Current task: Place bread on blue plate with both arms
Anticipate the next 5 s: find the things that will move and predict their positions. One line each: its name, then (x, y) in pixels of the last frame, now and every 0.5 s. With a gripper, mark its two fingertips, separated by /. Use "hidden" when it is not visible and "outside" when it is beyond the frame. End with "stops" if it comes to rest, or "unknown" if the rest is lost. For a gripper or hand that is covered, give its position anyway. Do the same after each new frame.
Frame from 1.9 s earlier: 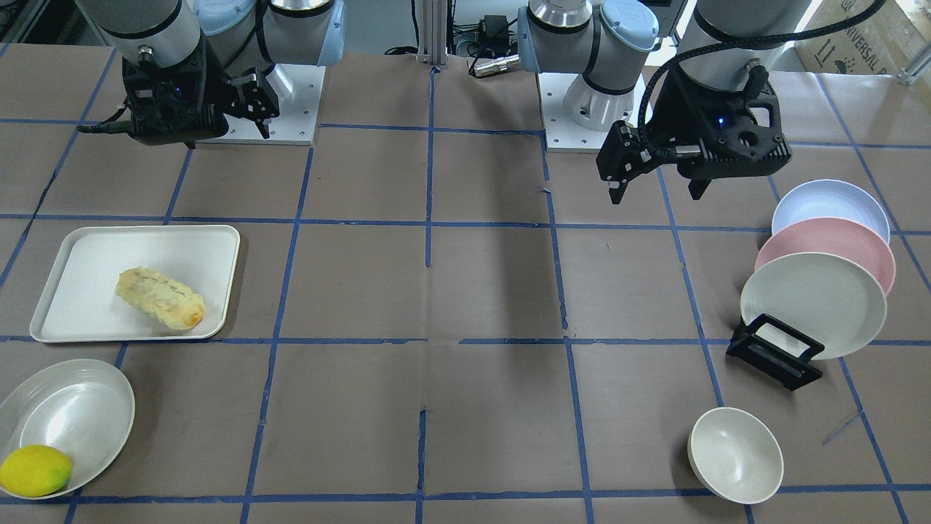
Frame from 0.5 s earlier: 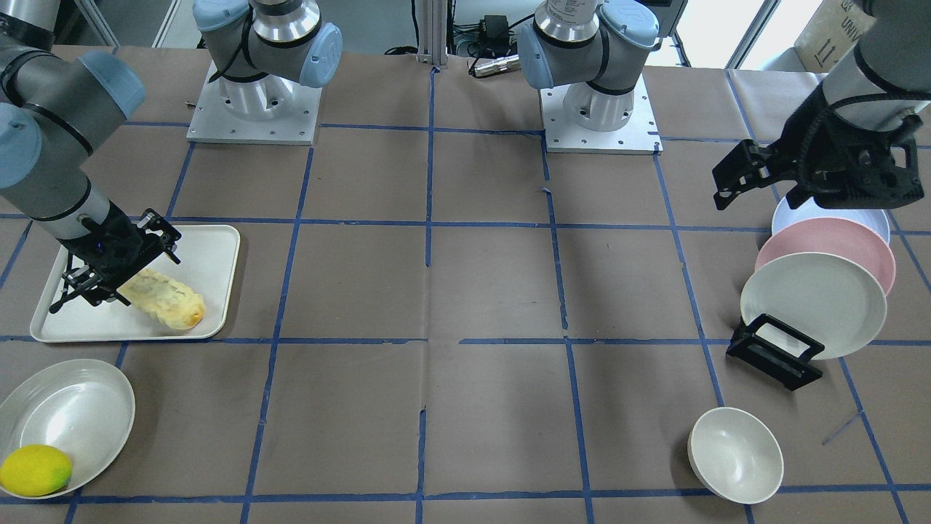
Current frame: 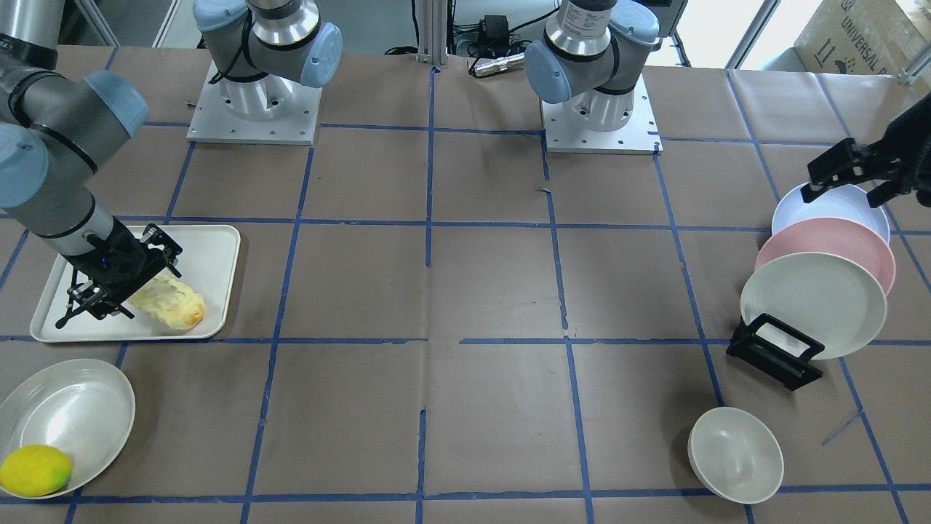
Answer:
yellow bread: (160, 298) (160, 298) (168, 272) (180, 233) (192, 194) (211, 178) (232, 171) (246, 166) stops
blue plate: (831, 224) (831, 224) (831, 224) (831, 224) (831, 224) (831, 224) (831, 224) (828, 216) (820, 191) (812, 166) (742, 183)
robot's left gripper: (880, 197)/(821, 191) outside/(885, 178) outside/(891, 209) (907, 248)/(872, 231) (898, 263)/(868, 247) (879, 261)/(865, 252) (870, 258)/(860, 252) (875, 253)/(873, 252) (887, 238)/(884, 237) (881, 195)/(878, 194) (810, 174)/(807, 172)
robot's right gripper: (177, 282)/(133, 319) (188, 294)/(148, 328) (175, 303)/(163, 312) (155, 279)/(149, 283) (177, 201)/(172, 204) (240, 162)/(235, 164) (247, 158)/(242, 161) (242, 154)/(237, 157) stops

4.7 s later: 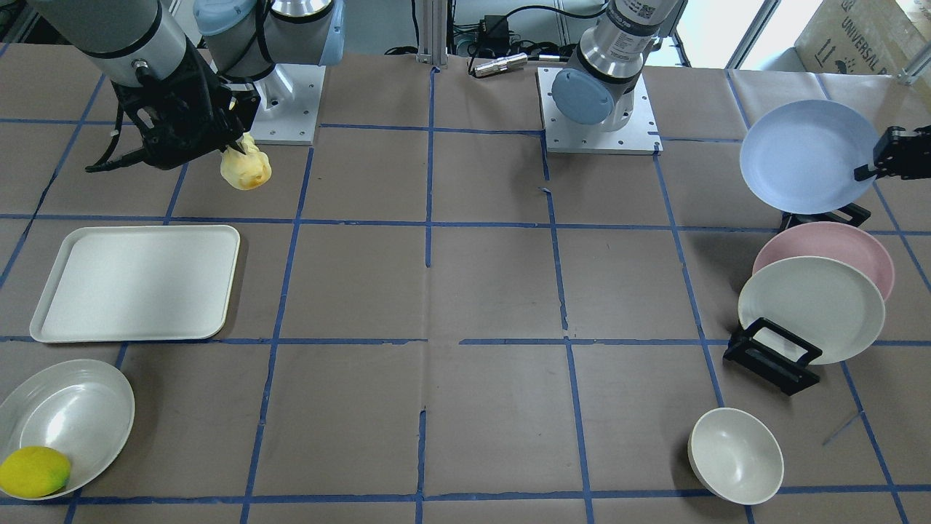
yellow bread: (244, 163) (244, 163) (244, 163) (287, 211) (336, 266) (379, 315) (400, 337) (418, 358) (409, 349) stops
blue plate: (809, 157) (709, 195) (608, 234) (545, 267) (488, 300) (441, 327) (437, 332) stops
robot's left gripper: (861, 180)/(858, 178) (779, 189)/(776, 188) (665, 253)/(662, 251) (561, 296)/(557, 295) (514, 321)/(510, 321) (491, 341)/(487, 341) (497, 344)/(474, 340) (557, 338)/(507, 332) (611, 298)/(555, 295) (627, 254)/(563, 249) (664, 226)/(592, 213)
robot's right gripper: (241, 153)/(235, 156) (240, 153)/(235, 156) (241, 154)/(235, 157) (246, 153)/(240, 155) (284, 193)/(279, 196) (380, 306)/(375, 308) (411, 333)/(403, 337) (432, 330)/(407, 341) (419, 324)/(365, 350) (327, 289)/(263, 318) (227, 170)/(156, 196)

